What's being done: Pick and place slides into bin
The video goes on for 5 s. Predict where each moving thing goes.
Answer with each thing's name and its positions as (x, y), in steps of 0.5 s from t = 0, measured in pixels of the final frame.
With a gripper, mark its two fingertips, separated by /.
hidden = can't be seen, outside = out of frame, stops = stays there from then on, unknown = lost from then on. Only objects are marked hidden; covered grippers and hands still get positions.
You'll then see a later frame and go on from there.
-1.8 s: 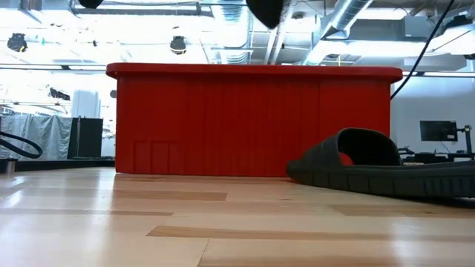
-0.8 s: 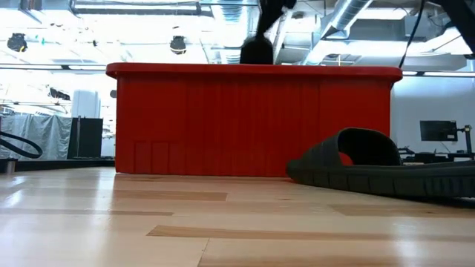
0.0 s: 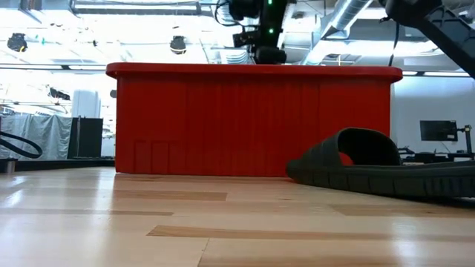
robot's right gripper: (257, 85)/(257, 85) (259, 89)/(259, 89) (262, 117)/(262, 117) (263, 127)/(263, 127) (261, 127)/(259, 127) (267, 126)/(263, 125) (272, 78)/(271, 76) outside/(298, 1) outside outside (461, 8)/(433, 19)

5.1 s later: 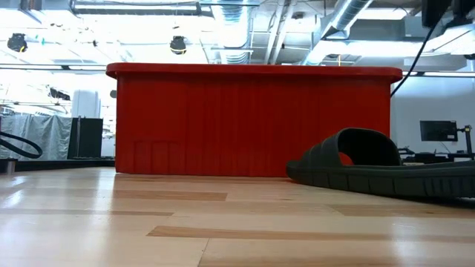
black slide sandal: (386, 168) (386, 168) (386, 169) (388, 170) (391, 171) (400, 173) (364, 116) hidden hidden hidden hidden
robot's right gripper: (462, 18)/(433, 28) outside/(446, 72) outside outside/(469, 208) outside outside (438, 95)/(437, 96) outside outside outside (259, 9)/(259, 9)

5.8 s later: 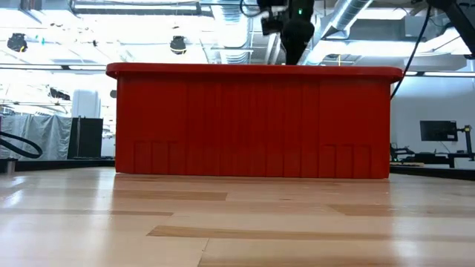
robot's right gripper: (288, 73)/(288, 73) (299, 103)/(299, 103) (305, 122)/(305, 122) (304, 129)/(304, 129) (305, 132)/(305, 132) (305, 132)/(304, 132) (306, 132)/(305, 132) (306, 133)/(304, 131) (304, 133)/(302, 131) (304, 124)/(303, 122) (277, 82)/(279, 80)

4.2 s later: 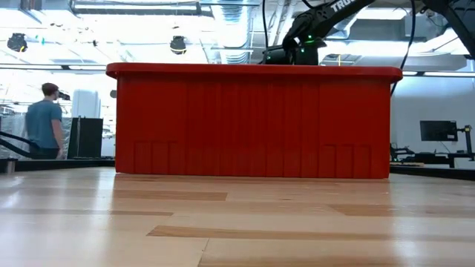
robot's left gripper: outside outside outside outside outside outside (187, 29)/(190, 25) (183, 22)/(186, 18) (188, 40)/(191, 36) (183, 53)/(187, 50) (183, 53)/(187, 50)
robot's right gripper: (306, 132)/(306, 131) (294, 110)/(294, 108) (268, 59)/(271, 59) (264, 8)/(268, 11) outside outside (294, 22)/(298, 27) (284, 43)/(288, 48) (290, 77)/(295, 81) (291, 82)/(295, 86) (293, 83)/(298, 87)

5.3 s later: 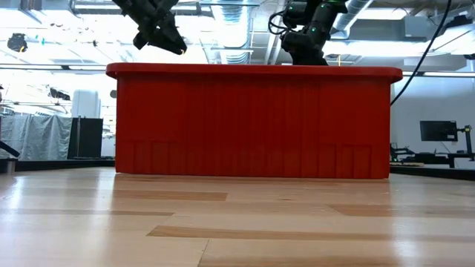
robot's left gripper: (183, 53)/(187, 50) (184, 52)/(188, 49) (178, 21)/(182, 17) outside outside outside outside outside outside outside (102, 17)/(89, 4)
robot's right gripper: (292, 83)/(297, 86) (292, 82)/(296, 86) (285, 64)/(289, 69) outside/(279, 5) outside outside outside outside outside/(348, 0) outside/(353, 13) outside/(361, 2)

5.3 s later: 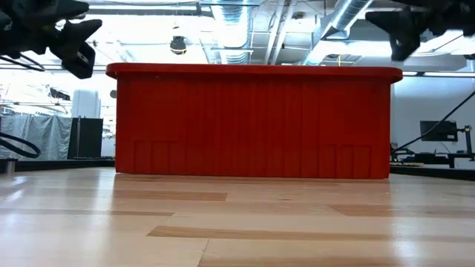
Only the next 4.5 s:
robot's left gripper: (99, 20)/(87, 7) (96, 16)/(83, 2) (96, 20)/(83, 7) (93, 45)/(80, 35) (93, 45)/(80, 35) (97, 39)/(85, 28) (115, 52)/(108, 43) (118, 55)/(111, 47) stops
robot's right gripper: outside/(368, 13) (386, 24)/(371, 43) (361, 48)/(353, 61) (363, 45)/(354, 61) (363, 45)/(354, 61) (369, 41)/(359, 57) (382, 24)/(371, 42) (391, 14)/(378, 33) stops

